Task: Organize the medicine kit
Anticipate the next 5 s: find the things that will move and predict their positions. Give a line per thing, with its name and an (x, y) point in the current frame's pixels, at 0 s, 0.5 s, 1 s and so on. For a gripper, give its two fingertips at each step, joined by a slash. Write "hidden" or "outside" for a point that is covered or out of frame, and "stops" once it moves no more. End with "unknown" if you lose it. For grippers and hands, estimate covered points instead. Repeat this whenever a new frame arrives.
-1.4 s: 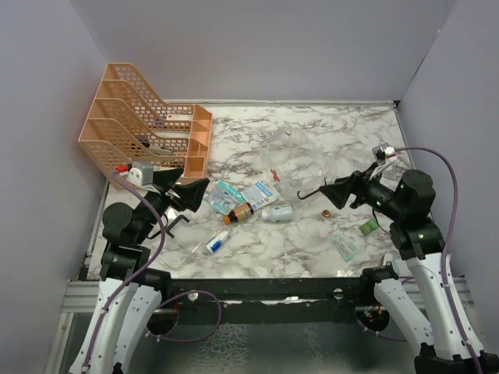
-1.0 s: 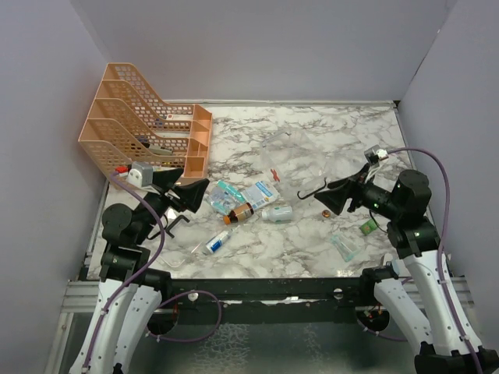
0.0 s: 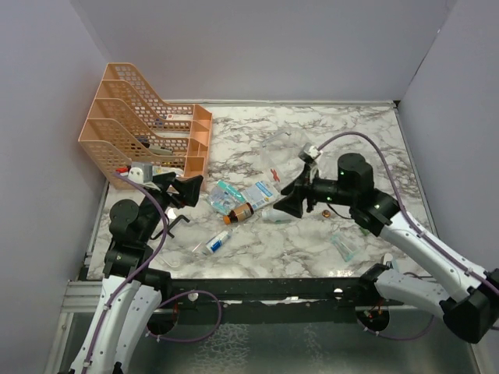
white bottle with green label: (277, 213) hidden hidden hidden hidden hidden (260, 204) (256, 203) (253, 202) (250, 196) (248, 192)
robot's left gripper: (175, 171)/(201, 174) (173, 171)/(199, 174) (172, 172)/(199, 174) (171, 173)/(198, 175) (171, 173)/(198, 175) (175, 173)/(201, 177) (196, 178)/(217, 183) (222, 203)/(241, 210) (227, 207)/(246, 215) (246, 204)/(256, 209) (250, 202)/(257, 206)
robot's right gripper: (275, 204)/(282, 191) (263, 209)/(271, 196) (270, 224)/(277, 208) (270, 221)/(275, 208) (272, 225)/(277, 212) (263, 216)/(271, 204) (251, 197)/(263, 196) (250, 196)/(259, 200) (250, 193)/(259, 198) (242, 185)/(250, 191) (242, 186)/(249, 191)

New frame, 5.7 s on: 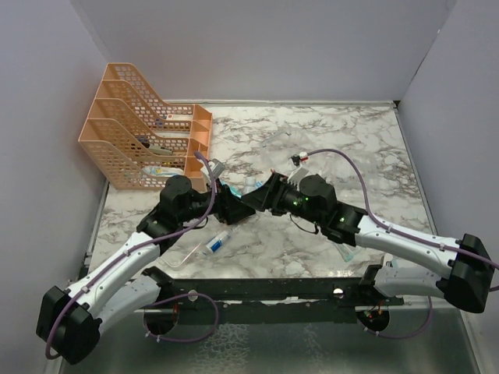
white bottle with green label: (249, 199) (251, 201) (272, 173) (282, 152) (279, 158) (278, 161) (278, 161) (278, 161) (278, 161) hidden hidden
robot's left gripper: (249, 204)/(255, 210) (247, 207)/(257, 218) (210, 193)/(235, 199) (208, 191)/(233, 196) (209, 190)/(234, 196) (209, 190)/(234, 196) (208, 190)/(233, 195) (208, 190)/(233, 195) (202, 187)/(227, 193) (194, 178)/(216, 180) (181, 201)/(203, 196)
robot's right gripper: (242, 198)/(253, 200) (244, 200)/(253, 202) (279, 151)/(288, 159) (282, 142)/(290, 151) (277, 151)/(284, 161) (273, 158)/(281, 169) (267, 156)/(275, 166) (271, 144)/(282, 155) (270, 160)/(284, 159) (248, 200)/(258, 188) (236, 214)/(242, 197)

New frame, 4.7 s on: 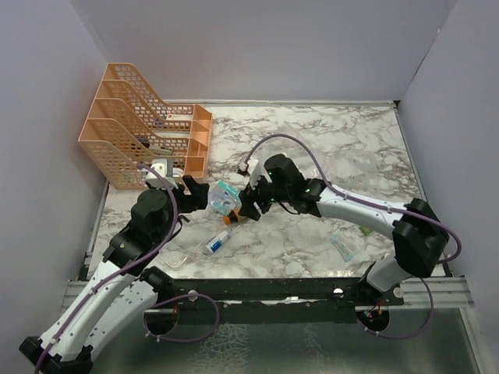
brown bottle with orange cap: (239, 213) (239, 215) (239, 216) (239, 220) (239, 220) (239, 220) (242, 219) (245, 216) (253, 199) (252, 190) (248, 188)
robot's left gripper: (185, 185)/(207, 184) (180, 202)/(202, 198) (179, 203)/(202, 199) (179, 203)/(202, 199) (179, 204)/(202, 199) (179, 204)/(202, 199) (180, 204)/(202, 199) (180, 204)/(203, 199) (199, 204)/(220, 204) (236, 203)/(249, 205) (242, 201)/(249, 202)
robot's right gripper: (239, 212)/(247, 198) (232, 213)/(237, 193) (236, 221)/(239, 204) (245, 228)/(248, 215) (237, 225)/(242, 212) (235, 224)/(239, 213) (237, 223)/(241, 213) (239, 219)/(245, 211) (249, 196)/(258, 194) (248, 187)/(255, 191) (244, 187)/(250, 191)

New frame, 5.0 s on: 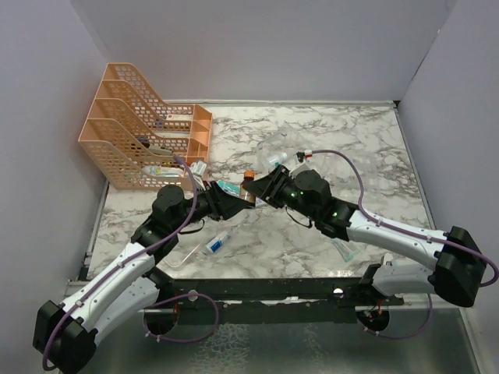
brown bottle with orange cap: (248, 188) (245, 192) (243, 193) (260, 180) (276, 166) (285, 161) (282, 167) (281, 170) stops
robot's left gripper: (243, 201)/(249, 202) (245, 205)/(252, 207) (240, 203)/(252, 211) (211, 187)/(235, 195) (196, 185)/(222, 189) (192, 186)/(219, 189) (193, 186)/(219, 189) (193, 186)/(220, 189) (192, 187)/(219, 190) (193, 188)/(220, 191) (203, 193)/(228, 196)
robot's right gripper: (244, 187)/(250, 191) (240, 192)/(248, 197) (237, 194)/(245, 197) (276, 142)/(283, 149) (286, 147)/(294, 155) (285, 156)/(293, 164) (279, 159)/(286, 168) (277, 163)/(285, 173) (271, 162)/(280, 173) (272, 151)/(286, 164) (280, 161)/(296, 165)

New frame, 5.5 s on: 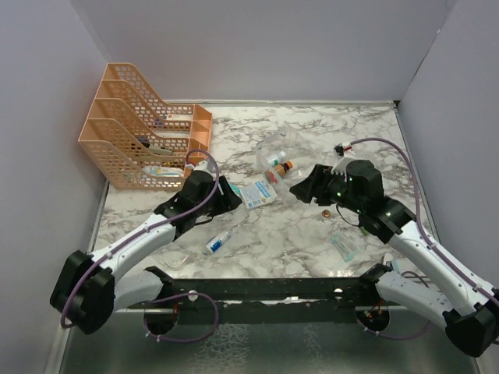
white and blue sachet: (258, 194) (258, 194) (258, 194) (257, 192) (244, 192) (249, 194) (249, 191) (250, 188) (250, 185) (267, 148) (279, 154)
robot's left gripper: (227, 204)/(241, 200) (238, 201)/(249, 195) (242, 200)/(252, 195) (248, 196)/(249, 195) (241, 191)/(241, 191) (245, 191)/(245, 191) (247, 192)/(247, 192) (247, 193)/(247, 193) (225, 184)/(236, 168) (186, 167)/(211, 164) (198, 177)/(223, 181)
robot's right gripper: (292, 188)/(305, 189) (295, 192)/(308, 193) (297, 191)/(310, 193) (298, 192)/(311, 192) (289, 188)/(303, 177) (260, 203)/(269, 179) (251, 211)/(260, 189) (252, 198)/(255, 190) (252, 186)/(253, 183) (266, 144)/(268, 142) (287, 154)/(289, 153)

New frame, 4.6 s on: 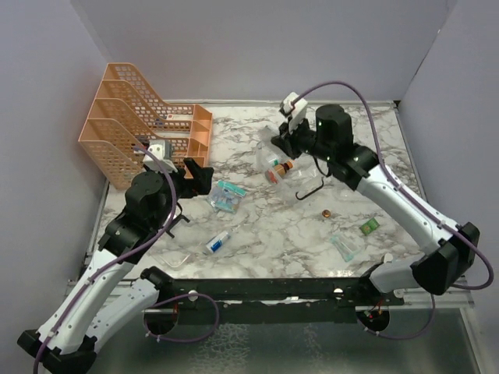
white and blue sachet: (271, 140) (282, 158) (292, 175) (295, 180) stops
robot's left gripper: (186, 169)/(211, 168) (200, 181)/(224, 185) (199, 195)/(223, 199) (197, 200)/(222, 205) stops
robot's right gripper: (273, 140)/(274, 138) (287, 159)/(288, 158) (285, 173)/(287, 172) (283, 180)/(285, 180) (281, 184)/(284, 183) (281, 184)/(293, 182) (288, 181)/(296, 179) (286, 181)/(299, 177) (287, 174)/(295, 172) (286, 184)/(296, 181) (283, 185)/(295, 181)

